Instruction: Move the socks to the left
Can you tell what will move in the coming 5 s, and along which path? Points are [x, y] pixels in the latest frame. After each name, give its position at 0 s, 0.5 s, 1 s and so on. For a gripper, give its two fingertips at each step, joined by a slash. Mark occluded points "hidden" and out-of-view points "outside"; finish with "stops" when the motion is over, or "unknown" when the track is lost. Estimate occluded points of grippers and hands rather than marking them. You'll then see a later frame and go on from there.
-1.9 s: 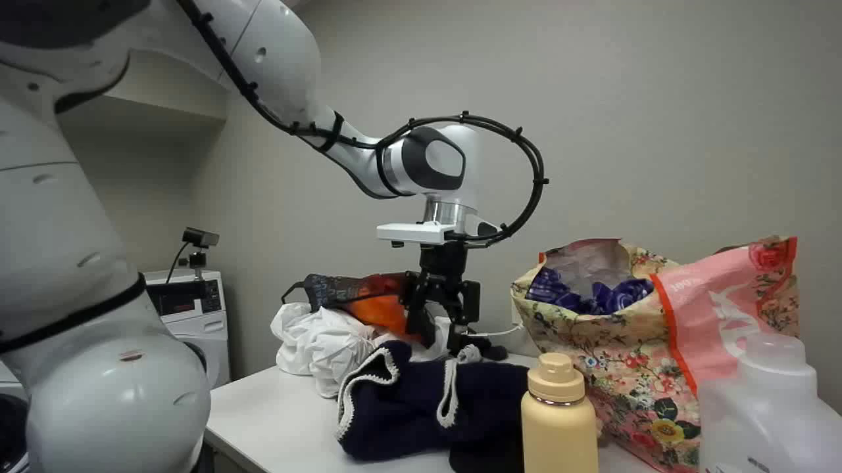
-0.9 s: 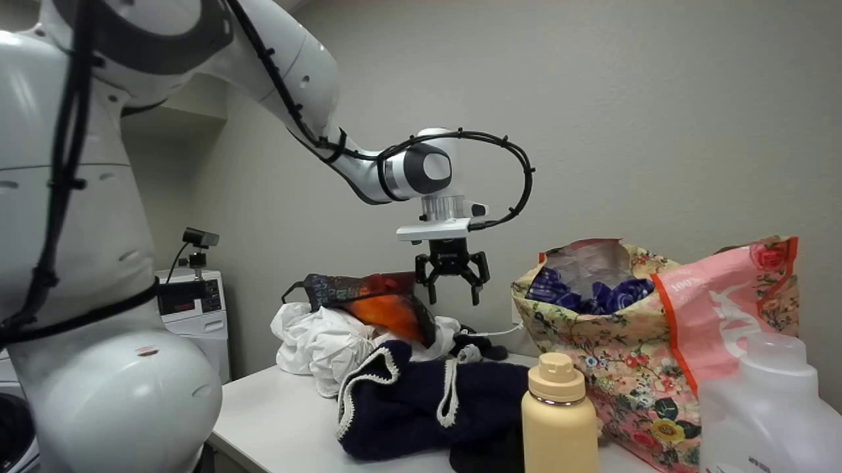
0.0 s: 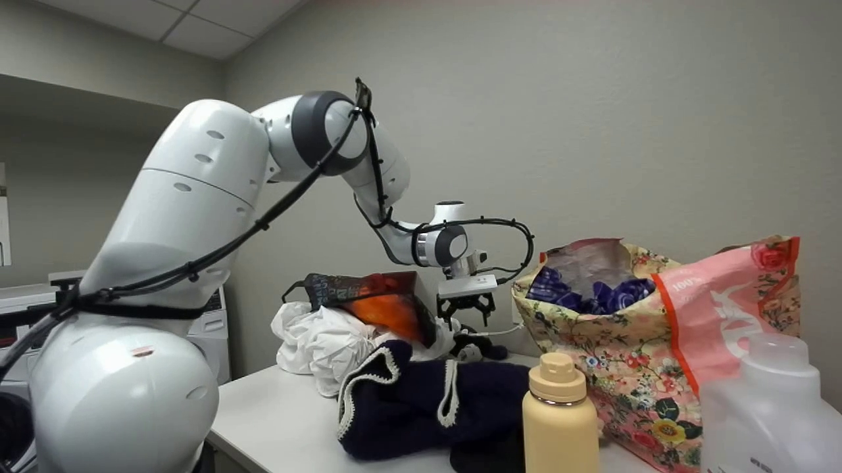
small black sock: [471, 346] [471, 346] hidden hidden hidden hidden hidden hidden [424, 258] [393, 260] hidden
gripper: [484, 324]/[453, 329] [491, 343]/[460, 346] [487, 363]/[456, 365] [484, 377]/[453, 378] [476, 377]/[462, 377] [474, 376]/[471, 376] [489, 336]/[486, 336] [470, 273]/[468, 272] [422, 232]/[419, 232] [396, 252]/[389, 250] [429, 267]/[408, 266]

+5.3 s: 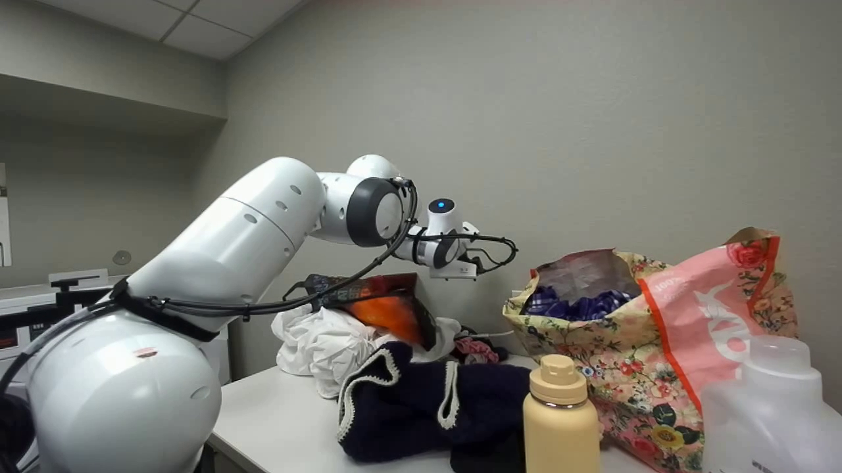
pink patterned sock: [476, 349] [476, 349] [476, 349] [476, 349] [478, 351] [486, 348] [489, 302] [446, 266] hidden hidden hidden
gripper: [473, 277]/[448, 277] [507, 301]/[480, 302] [497, 324]/[470, 323] [484, 357]/[458, 355] [471, 363]/[460, 362] [473, 357]/[471, 357] [480, 306]/[478, 306] [435, 265]/[432, 265] [394, 269]/[389, 269] [415, 284]/[395, 285] [461, 296]/[435, 298]

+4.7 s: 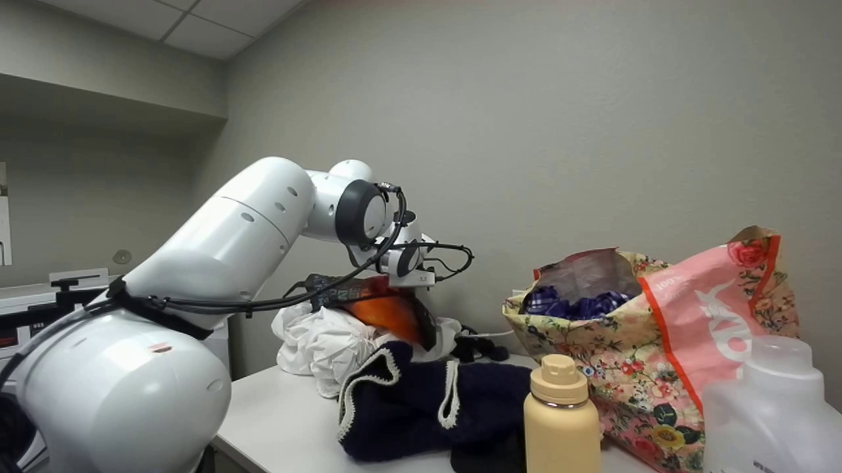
gripper: [428, 287]/[404, 288] [478, 304]/[452, 305] [501, 335]/[475, 334] [505, 352]/[479, 349] [502, 350]/[478, 347] [496, 350]/[486, 349] [489, 350]/[488, 350] [493, 351]/[482, 349] [496, 349]/[471, 346] stops

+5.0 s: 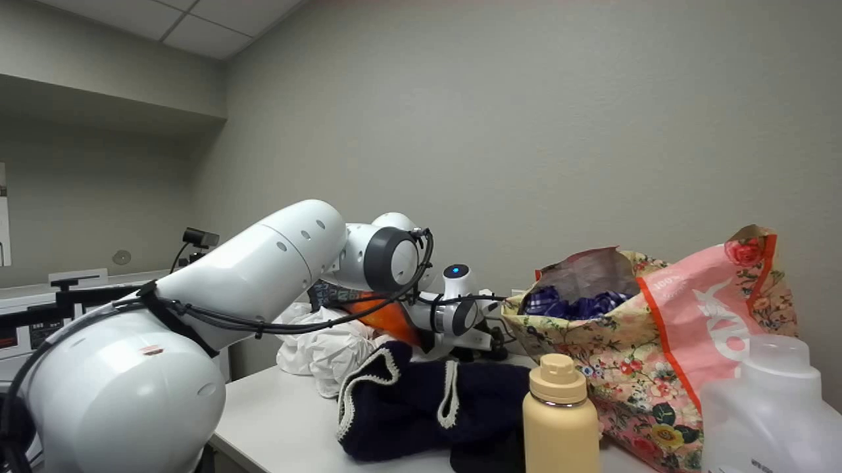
long navy sock: [484, 353] hidden hidden hidden hidden [484, 353] [486, 352] [488, 344] [498, 334] [504, 321] [499, 308]
gripper: [496, 349]/[470, 346] [498, 353]/[471, 349] [503, 352]/[476, 348] [497, 353]/[478, 351] [494, 351]/[489, 351] [502, 354]/[501, 354] [513, 353]/[512, 353] [514, 331]/[513, 331] [519, 316]/[517, 316] [526, 296]/[524, 296] [506, 260]/[504, 260]

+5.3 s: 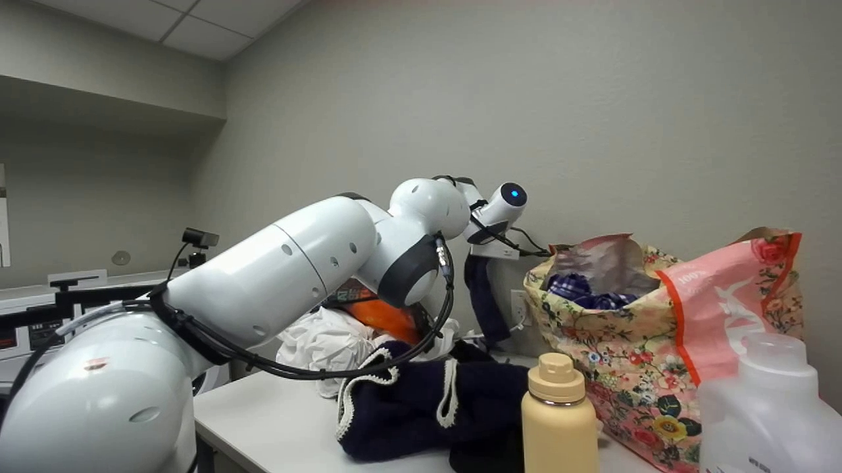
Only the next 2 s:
long navy sock: [485, 300] [459, 305] [435, 311] stops
gripper: [479, 245]/[478, 245] [433, 243]/[432, 243] [436, 257]/[423, 256] [473, 275]/[448, 278] [497, 276]/[471, 281]

